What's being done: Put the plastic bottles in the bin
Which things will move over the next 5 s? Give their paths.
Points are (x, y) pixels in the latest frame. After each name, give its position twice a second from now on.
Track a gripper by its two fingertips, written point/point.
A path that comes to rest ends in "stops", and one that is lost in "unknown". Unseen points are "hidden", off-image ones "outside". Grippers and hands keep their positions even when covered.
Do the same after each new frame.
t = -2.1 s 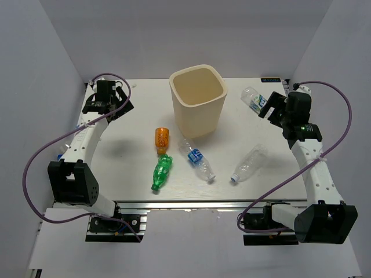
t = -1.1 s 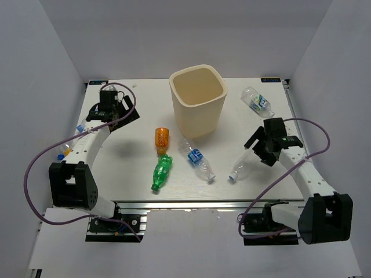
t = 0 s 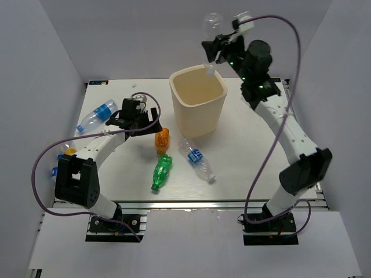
clear unlabelled bottle: (212, 42) (200, 95) hidden hidden hidden hidden hidden hidden hidden hidden hidden
orange bottle: (162, 140) (162, 140) (158, 115) (152, 72) (191, 68) (198, 103) (196, 105) (197, 104) (198, 103) stops
blue-label bottle with white cap: (197, 160) (197, 160) (197, 160) (197, 160) (197, 160) (197, 160) (198, 159) (192, 127) (186, 70) (192, 90) (190, 95)
green bottle: (162, 172) (162, 172) (162, 172) (162, 172) (162, 172) (162, 172) (162, 172) (162, 172) (162, 172) (162, 172) (161, 158)
robot's left gripper: (145, 132)/(161, 129) (154, 138)/(170, 136) (159, 137)/(166, 135) (140, 78)/(152, 75) (183, 58)/(201, 58) (176, 62)/(195, 61) (136, 125)/(153, 119) (138, 140)/(155, 134) (151, 154)/(166, 150) (155, 163)/(171, 162) (158, 162)/(168, 162)
robot's right gripper: (203, 42)/(215, 37) (193, 63)/(211, 56) (217, 85)/(237, 78) (227, 114)/(246, 109) (214, 146)/(228, 138) (198, 159)/(208, 148) (193, 164)/(202, 155) (185, 149)/(192, 139) (186, 60)/(197, 52) (194, 74)/(210, 65) (229, 63)/(246, 58)

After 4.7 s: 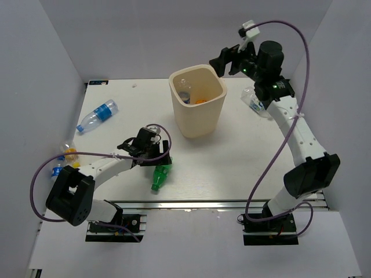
blue-label bottle with white cap: (184, 95) (196, 95) (198, 96) (198, 96) (198, 97) (198, 99) (198, 100) (198, 98) stops
green bottle: (162, 172) (161, 145) (176, 96) (192, 72) (196, 101) hidden hidden hidden hidden hidden hidden
clear bottle with white, green and blue label: (257, 103) (257, 103) (257, 103) (257, 102) (255, 102) (242, 64) (208, 56) (190, 89) (191, 97) stops
small bottle with yellow cap: (71, 155) (71, 155) (71, 155) (71, 155) (71, 155) (71, 155) hidden (72, 155) (72, 155) hidden (75, 148)
robot's left gripper: (155, 164)/(171, 163) (155, 148)/(166, 147) (155, 62)/(167, 60) (187, 62)/(198, 62) (186, 64)/(204, 65) (123, 74)/(141, 66) (88, 117)/(99, 101) (63, 140)/(70, 121) (61, 152)/(72, 136) (65, 158)/(76, 143) (72, 155)/(79, 146)
robot's right gripper: (209, 61)/(226, 52) (244, 69)/(261, 67) (254, 82)/(269, 79) (253, 95)/(266, 91) (254, 108)/(264, 105) (250, 79)/(260, 76) (192, 61)/(200, 50) (187, 79)/(197, 67) (197, 68)/(211, 56) (221, 73)/(238, 66) (240, 72)/(259, 68)

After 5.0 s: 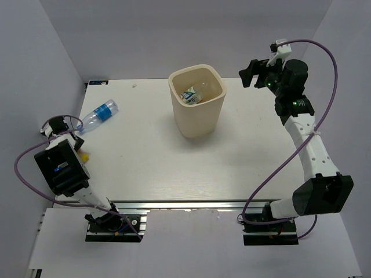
small bottle with yellow cap: (73, 151) (107, 97) (178, 68) (199, 82) (195, 94) stops
bottle with dark blue cap and label: (59, 172) (59, 172) (59, 172) (59, 172) (59, 172) (59, 172) hidden (59, 172) (59, 172) (69, 163) (72, 160)
robot's left gripper: (72, 156)/(79, 147) (99, 101)/(108, 94) (191, 43)/(201, 43) (185, 62)/(204, 63) (86, 109)/(101, 95) (69, 166)/(73, 147) (46, 172)/(54, 154) (46, 176)/(61, 162) (49, 176)/(64, 163) (67, 174)/(80, 161) (76, 176)/(87, 164)
robot's right gripper: (240, 71)/(258, 67) (262, 79)/(280, 81) (264, 83)/(282, 86) (265, 83)/(283, 86) (264, 83)/(282, 86) (262, 80)/(279, 82) (263, 79)/(280, 81) (266, 70)/(282, 74) (269, 70)/(285, 75) (271, 69)/(287, 75) (274, 68)/(290, 74)

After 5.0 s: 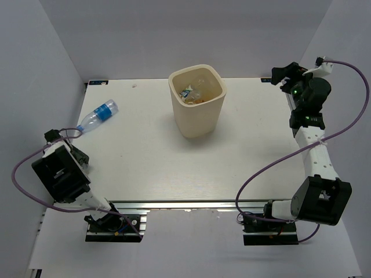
clear bottle with white, green and blue label: (189, 96) (189, 96) (189, 96) (189, 96) (189, 96) (189, 96) (189, 96) (189, 96) (190, 96) (195, 97) (197, 97)
small bottle with yellow cap: (195, 94) (195, 94) (195, 95) (195, 97) (195, 97) (195, 97) (195, 97) (195, 97) (196, 98) (201, 100) (203, 100)
bottle with dark blue cap and label: (72, 160) (143, 53) (193, 66) (203, 91) (205, 91) (206, 87) (206, 87) (206, 87) (207, 88) (214, 94) (217, 97)
large bottle with light blue label: (98, 116) (98, 116) (98, 116) (98, 116) (98, 116) (98, 116) (98, 113) (95, 111) (102, 103) (167, 52) (191, 51)
beige bin: (198, 101) (198, 101) (198, 101) (198, 101) (198, 101) (198, 101) (198, 101) (198, 101) (199, 101) (204, 104) (206, 105)
robot's left gripper: (78, 175)/(86, 165) (135, 68)/(148, 63) (188, 57)/(207, 56) (156, 55)/(176, 48) (92, 106)/(99, 87) (93, 124)/(95, 107) (98, 122)/(98, 106) (95, 120)/(94, 104) (97, 111)/(97, 104) (162, 46)/(170, 41) (187, 51)/(197, 49)
robot's right gripper: (274, 68)/(291, 74) (279, 72)/(297, 77) (284, 73)/(303, 79) (279, 77)/(298, 82) (281, 78)/(300, 83) (286, 79)/(305, 85) (287, 71)/(307, 78) (284, 70)/(303, 76) (284, 70)/(303, 76) (276, 75)/(294, 79) (272, 75)/(290, 77)

